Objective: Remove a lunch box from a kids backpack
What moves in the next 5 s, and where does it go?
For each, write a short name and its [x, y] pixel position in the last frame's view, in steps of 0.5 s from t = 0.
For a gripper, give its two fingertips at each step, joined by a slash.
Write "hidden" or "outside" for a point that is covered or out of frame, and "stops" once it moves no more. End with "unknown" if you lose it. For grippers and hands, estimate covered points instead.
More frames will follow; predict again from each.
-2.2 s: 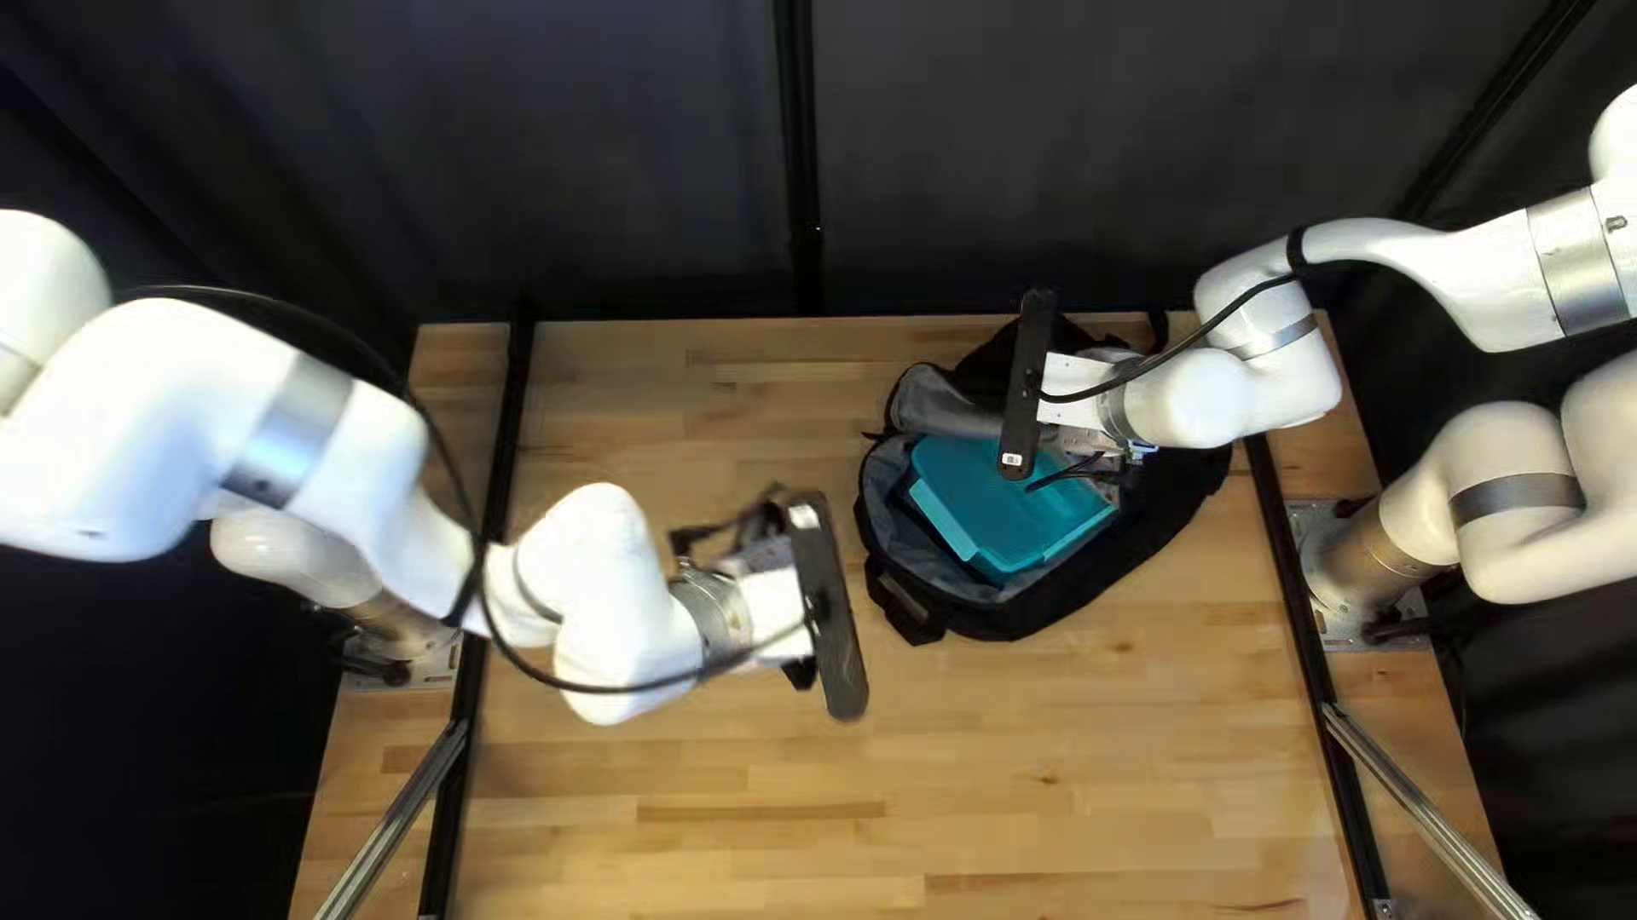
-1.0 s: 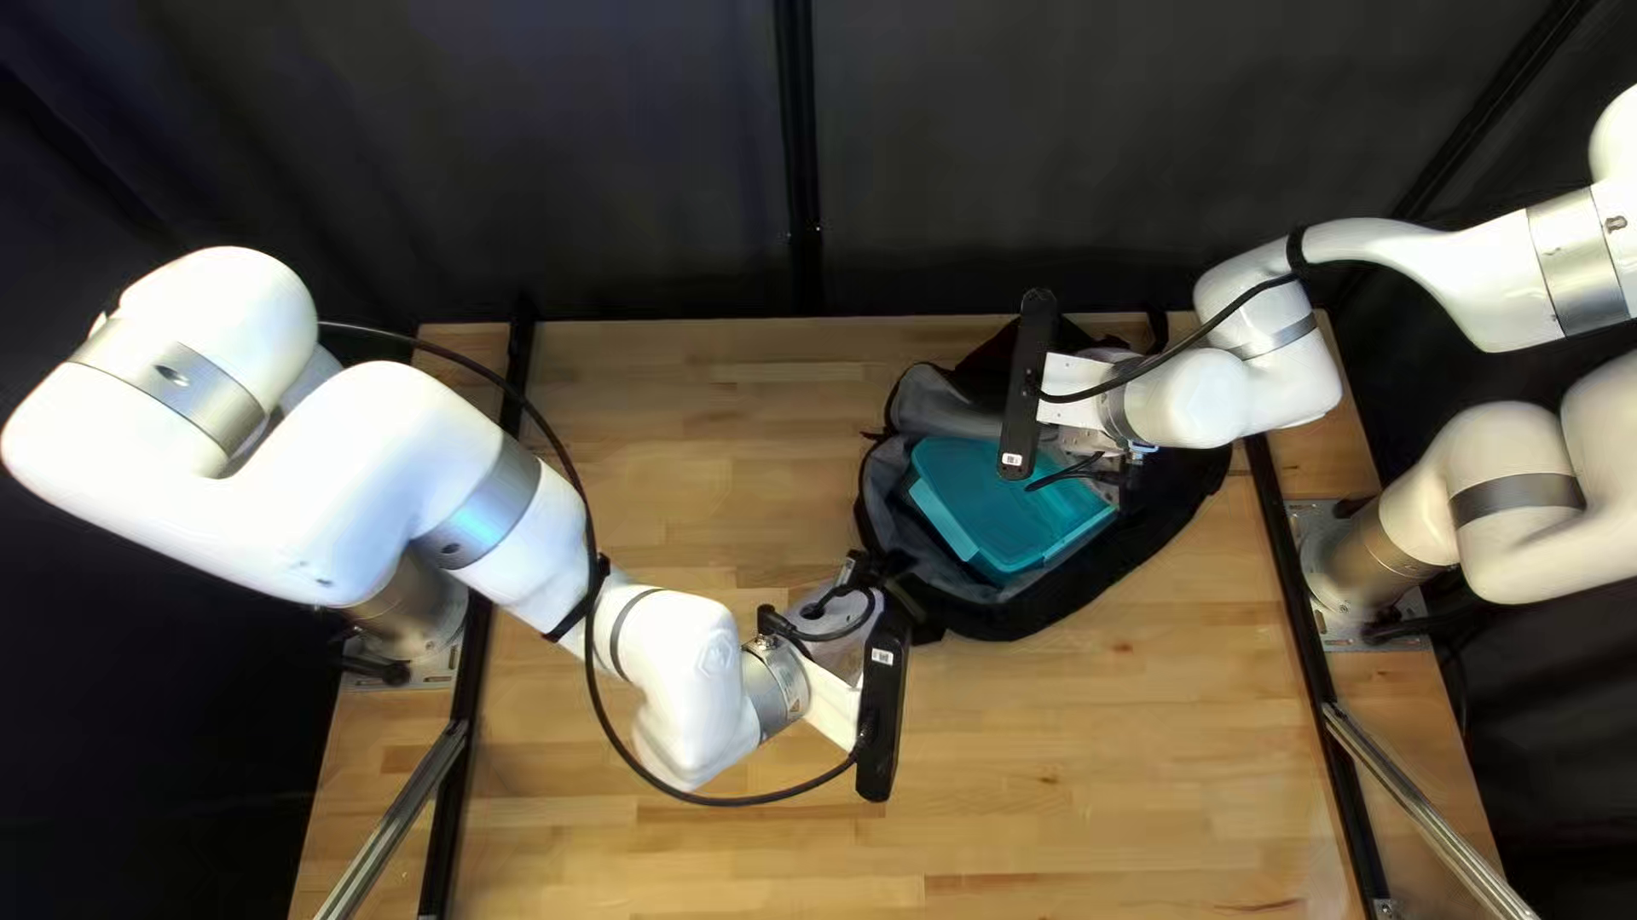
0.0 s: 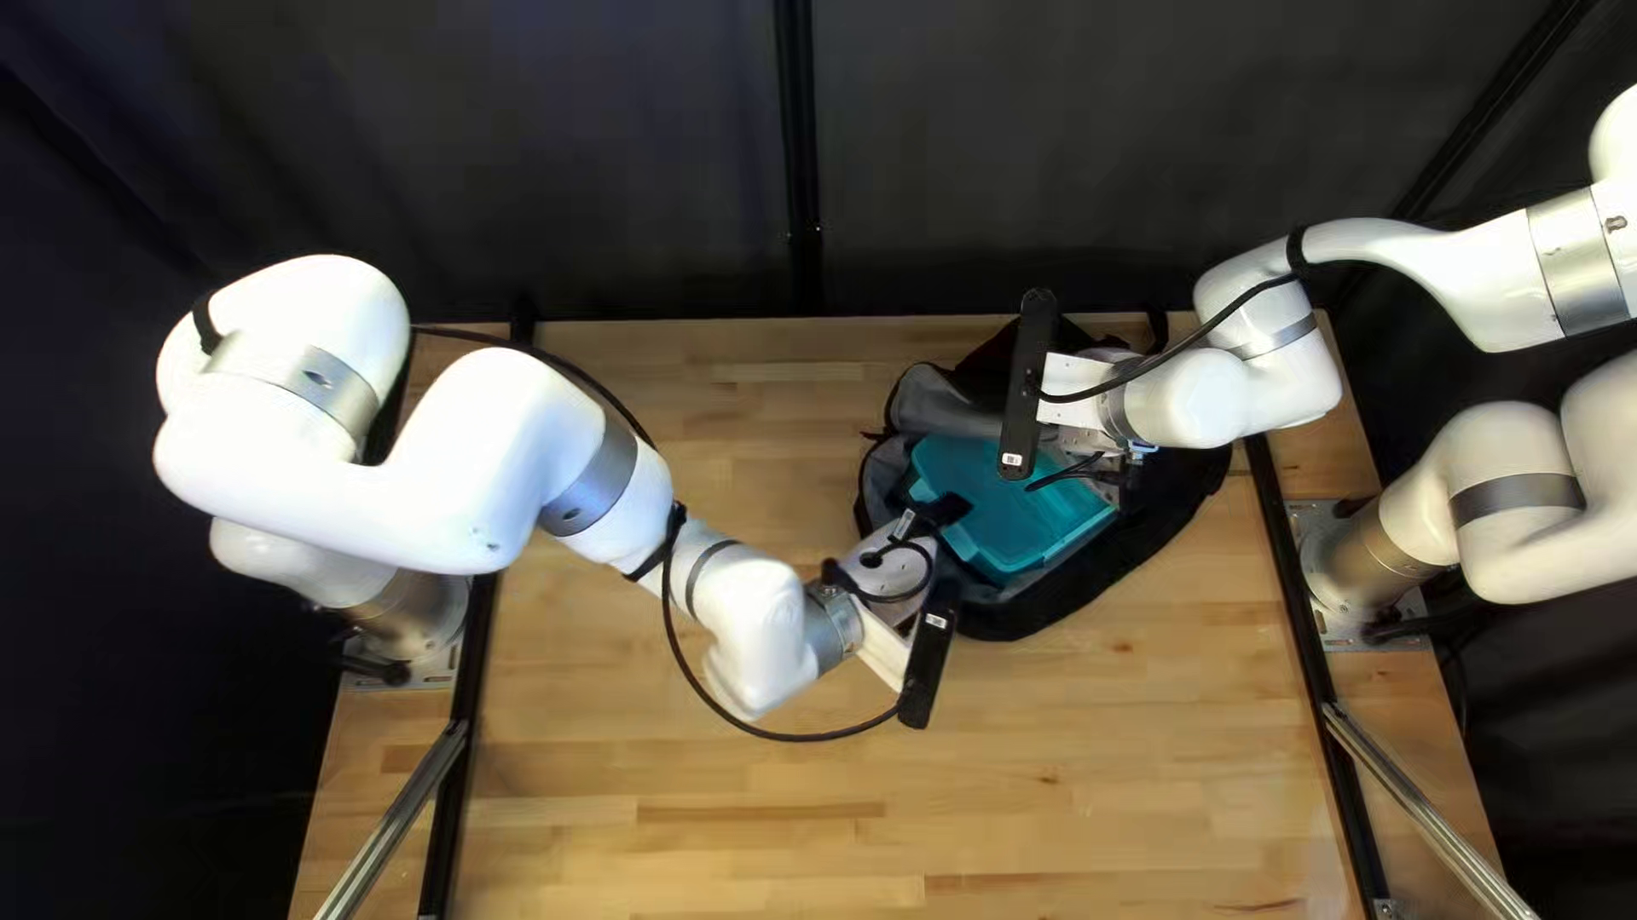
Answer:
robot's left gripper: [953, 501]/[939, 561] [962, 497]/[942, 553] [959, 489]/[938, 545] [961, 485]/[940, 542] [966, 484]/[944, 541] [965, 493]/[942, 550] [966, 492]/[940, 550] [958, 502]/[936, 540] [948, 519]/[948, 519] stops

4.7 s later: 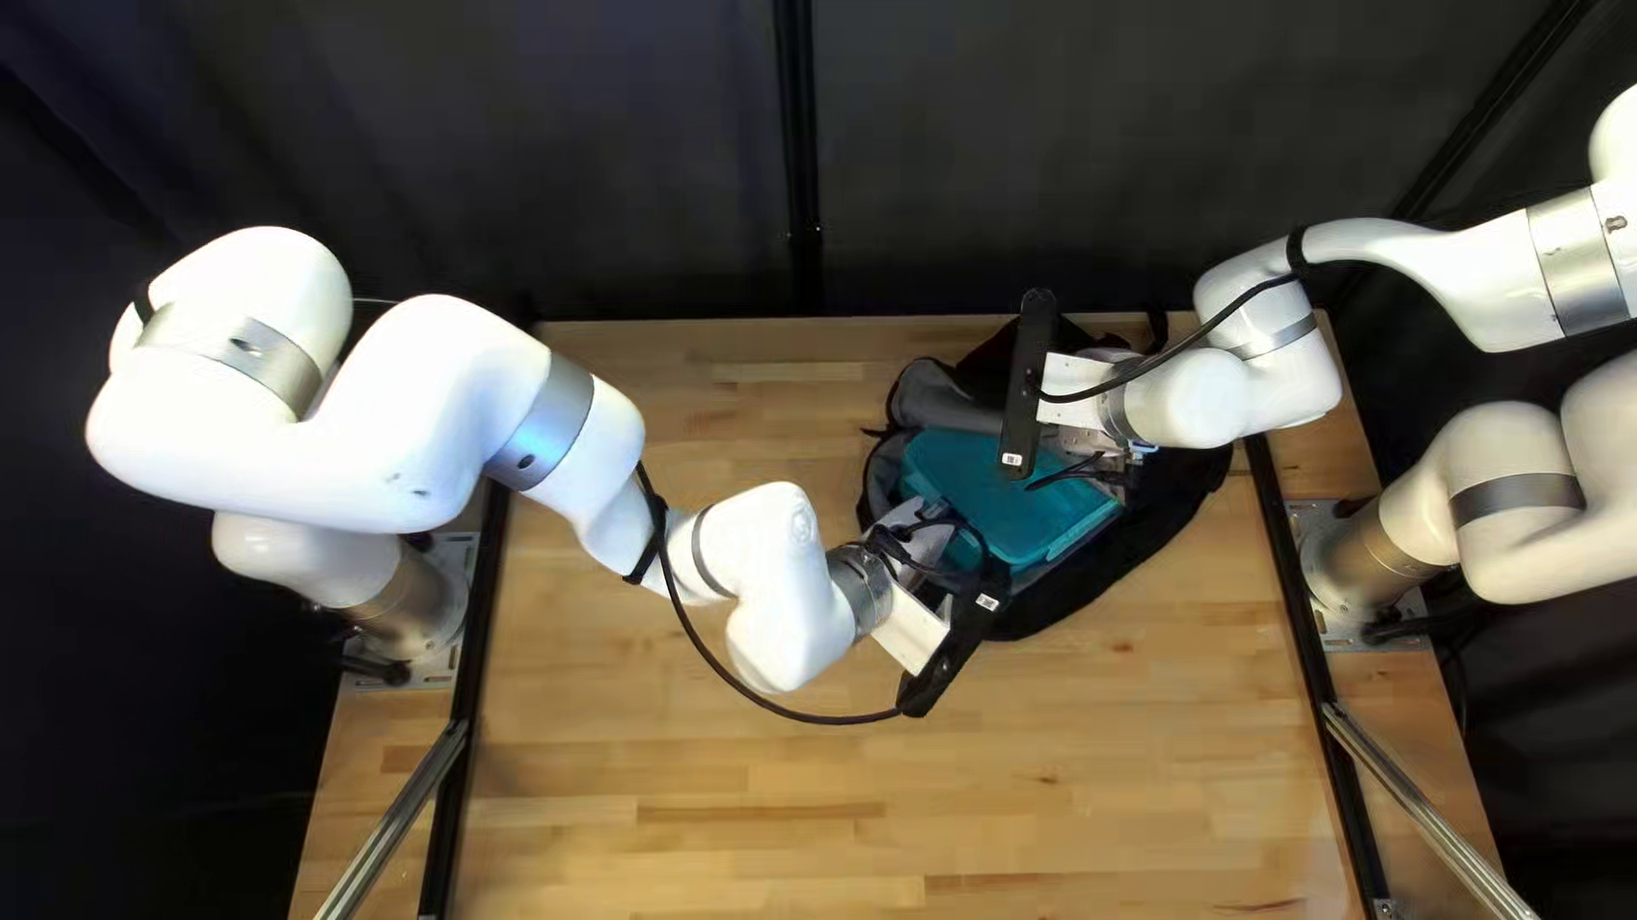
teal lunch box: [1010, 496] [998, 496] [957, 513] [917, 530] [877, 534] [838, 523] [819, 531] [801, 541] [783, 551] [767, 559] [751, 568]
robot's left gripper: [945, 516]/[944, 518] [945, 516]/[944, 517] [926, 539]/[926, 540] [862, 573]/[862, 574] [772, 528]/[772, 528] [709, 509]/[709, 509] [690, 540]/[690, 540] [669, 569]/[669, 569] [656, 584]/[656, 584] [652, 586]/[652, 586] [628, 600]/[628, 600]

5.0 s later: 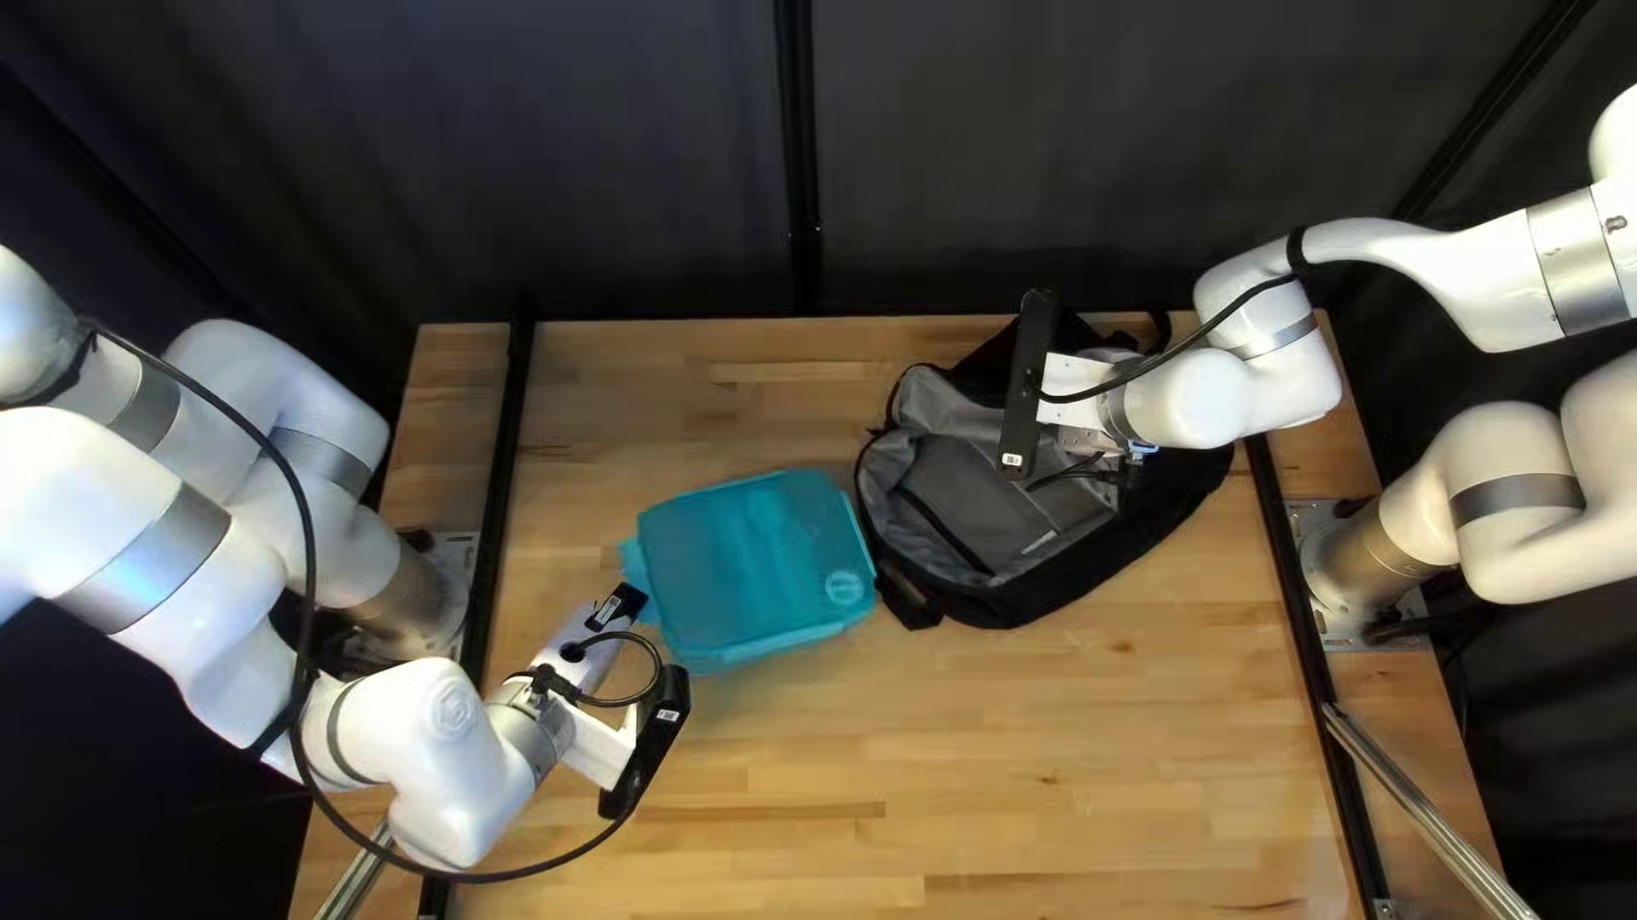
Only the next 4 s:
teal lunch box: [752, 567] [740, 570] [708, 585] stops
robot's left gripper: [629, 599]/[629, 599] [620, 607]/[617, 612] [588, 625]/[584, 634] [583, 622]/[551, 685] [578, 609]/[541, 693] [569, 516]/[545, 638] stops
robot's right gripper: [1053, 402]/[1053, 402] [1053, 402]/[1053, 402] [1053, 402]/[1053, 402] [1053, 402]/[1053, 402] [1053, 402]/[1053, 402] [1053, 402]/[1053, 402] [1052, 441]/[1063, 362] [1053, 444]/[1064, 364] [1016, 417]/[1032, 336]

